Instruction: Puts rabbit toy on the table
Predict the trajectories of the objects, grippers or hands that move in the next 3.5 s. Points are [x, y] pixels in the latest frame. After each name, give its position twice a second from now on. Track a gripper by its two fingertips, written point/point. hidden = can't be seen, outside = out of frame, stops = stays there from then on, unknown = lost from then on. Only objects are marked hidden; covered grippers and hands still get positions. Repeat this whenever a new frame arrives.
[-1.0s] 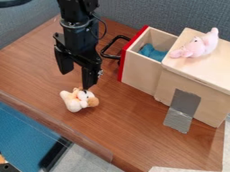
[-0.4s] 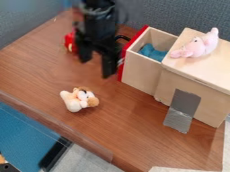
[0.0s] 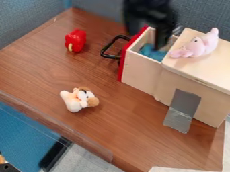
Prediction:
pink plush rabbit: [198, 45] [198, 45] [198, 44] [198, 40] [197, 37] [148, 43] [99, 50] [49, 57]
black robot gripper: [133, 33]/[159, 48] [157, 43]/[182, 60] [170, 48]/[191, 63] [168, 43]/[181, 51] [166, 39]/[170, 40] [118, 48]/[123, 49] [71, 57]/[76, 58] [23, 65]/[29, 67]

